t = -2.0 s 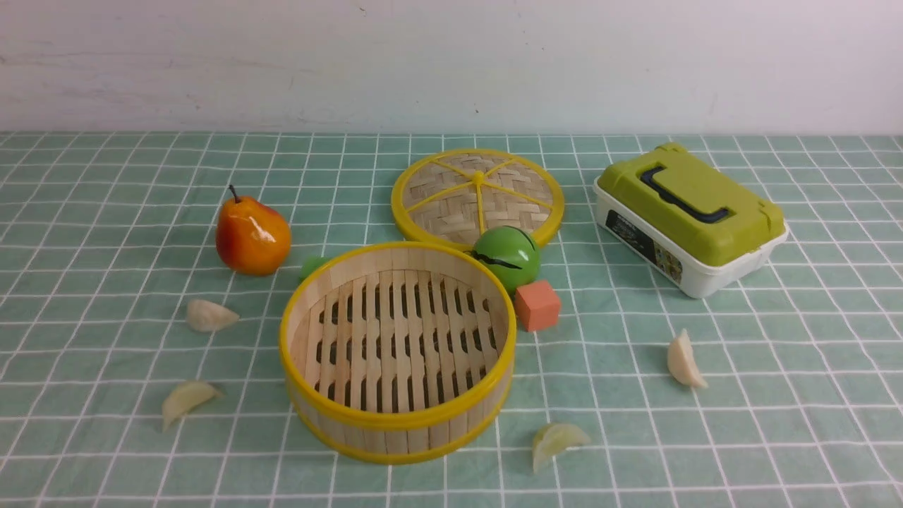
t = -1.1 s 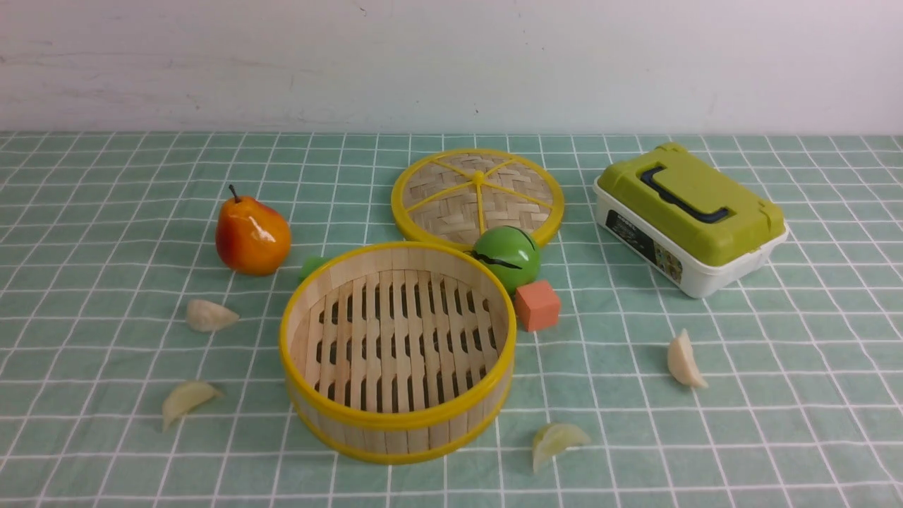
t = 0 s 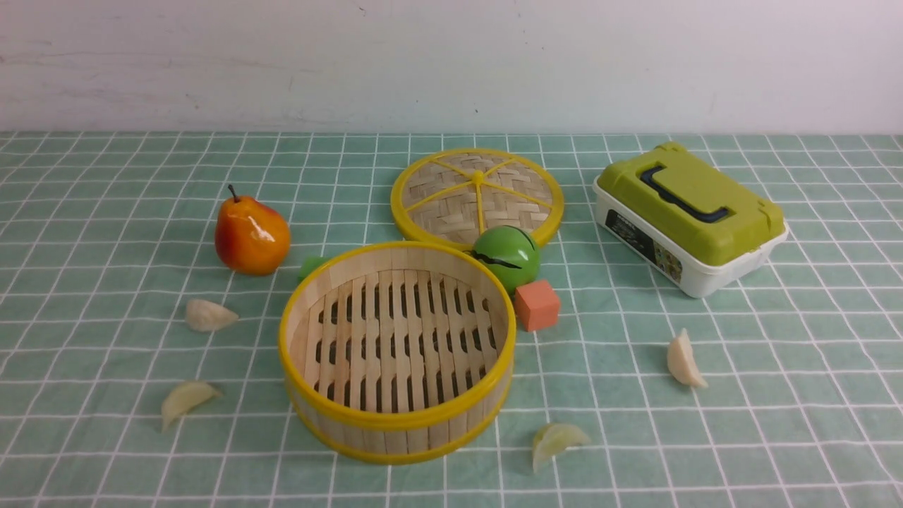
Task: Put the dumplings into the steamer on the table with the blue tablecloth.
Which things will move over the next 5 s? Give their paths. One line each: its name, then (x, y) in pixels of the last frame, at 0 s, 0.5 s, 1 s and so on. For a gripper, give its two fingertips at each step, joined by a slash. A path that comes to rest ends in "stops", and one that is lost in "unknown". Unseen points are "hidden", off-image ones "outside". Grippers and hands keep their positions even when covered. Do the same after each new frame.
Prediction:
white dumpling: (210, 316) (210, 316) (210, 316) (210, 316) (210, 316) (213, 319) (250, 237) (354, 285) (373, 323) stops
robot's left gripper: outside outside (88, 303)/(88, 303) (172, 325)/(186, 320) (164, 300)/(211, 278) (195, 318)/(226, 306) (235, 242)/(259, 239) (352, 281)/(374, 287) (329, 249)/(368, 264) (159, 339)/(205, 348) (179, 392)/(216, 403)
robot's right gripper: outside outside outside (782, 477)/(783, 476) (764, 468)/(766, 467) (763, 459)/(766, 458) (761, 456)/(766, 454) (759, 451)/(765, 449) (756, 451)/(762, 448) (749, 458)/(757, 455) (748, 458)/(757, 455)

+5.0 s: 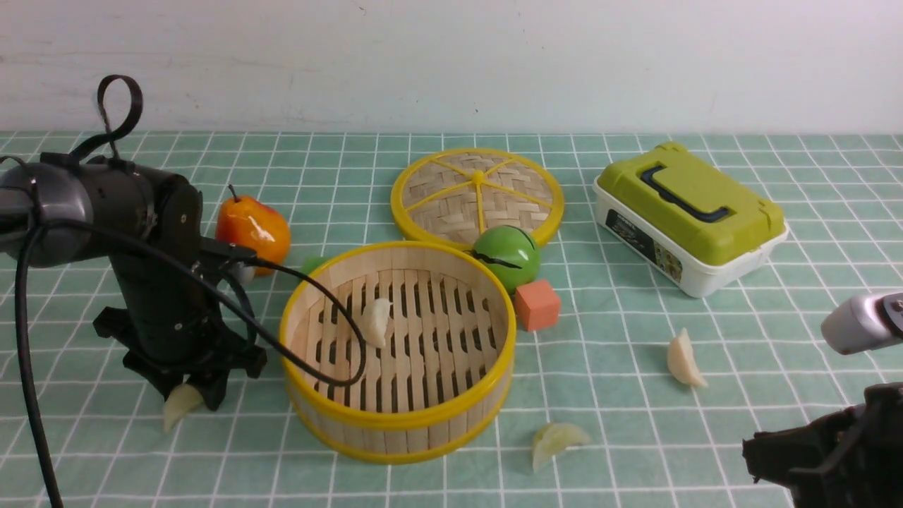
pale green dumpling: (183, 404) (219, 313) (396, 319) (435, 318) (438, 319) (439, 319) (439, 319) (439, 319) hidden (439, 319) (439, 319)
white dumpling: (684, 361) (684, 361) (684, 361) (684, 361) (684, 361) (684, 361) (674, 350) (501, 315) hidden (372, 361) (370, 359)
robot's left gripper: (179, 392)/(216, 403) (215, 306)/(244, 306) (428, 297)/(453, 296) (422, 301)/(462, 301) (316, 103)/(324, 104) (84, 351)/(84, 351) (7, 484)/(7, 484) (19, 441)/(19, 441) stops
robot's right gripper: (748, 458)/(757, 455) (747, 452)/(758, 448) (747, 451)/(759, 447) (744, 449)/(756, 445) (734, 378)/(767, 370) (672, 346)/(714, 340) (658, 368)/(686, 367) (489, 253)/(516, 256) (342, 351)/(372, 345) (342, 344)/(390, 333) (487, 315)/(509, 270)

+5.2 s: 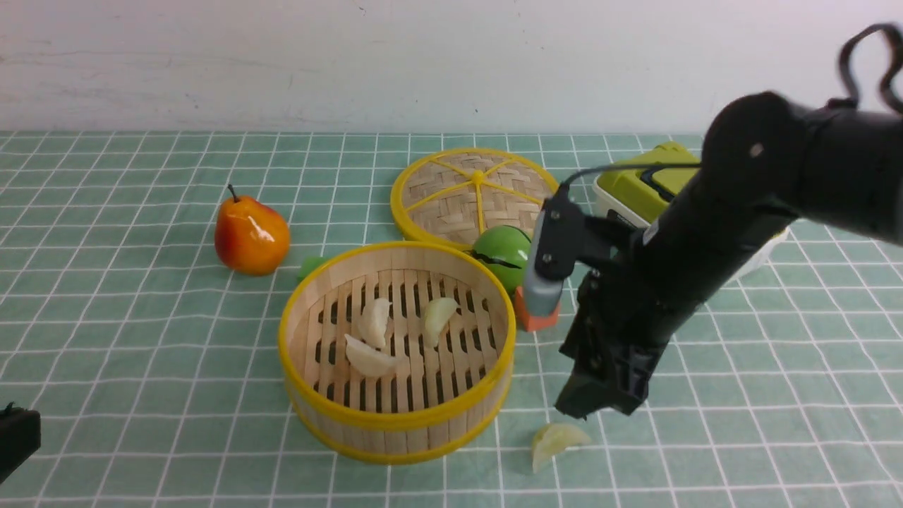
pale green dumpling: (557, 443) (557, 445) (526, 371) (488, 330) (459, 343) (430, 357) stops
robot's left gripper: (24, 430)/(24, 430) (59, 442)/(59, 442) (60, 440)/(60, 440) (58, 442)/(59, 442) (57, 443)/(59, 444) (56, 442)/(60, 443) stops
robot's right gripper: (564, 404)/(570, 355) (545, 467)/(540, 422) (593, 408)/(594, 386) (403, 319)/(421, 312) (410, 366)/(446, 355) (405, 321)/(431, 310) (394, 348)/(394, 348) (385, 356)/(386, 356) (662, 60)/(664, 59) (792, 169)/(794, 168) (760, 426)/(763, 422)

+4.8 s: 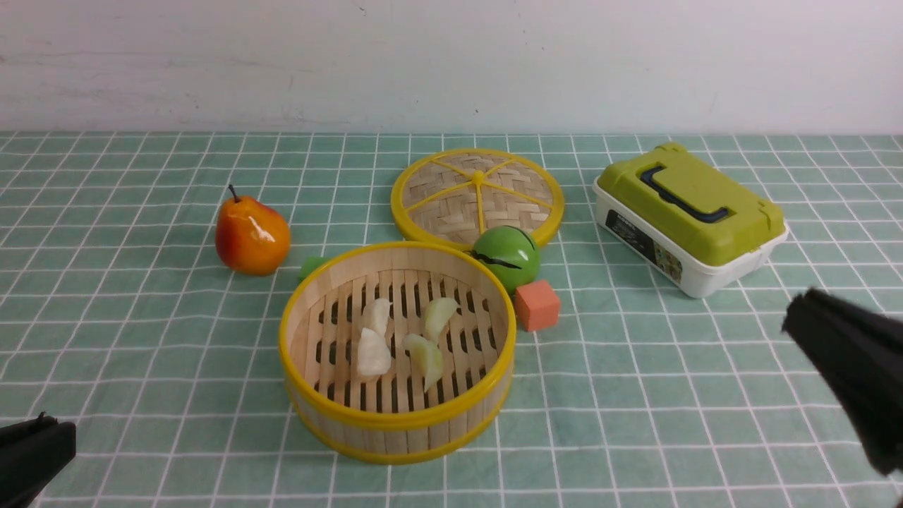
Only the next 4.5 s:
robot's left gripper: (53, 437)/(65, 441) (52, 437)/(67, 442) (50, 440)/(66, 446) (49, 442)/(66, 448) (49, 441)/(67, 448) (52, 450)/(72, 457) outside outside stops
robot's right gripper: (789, 301)/(792, 298) outside outside outside outside stops

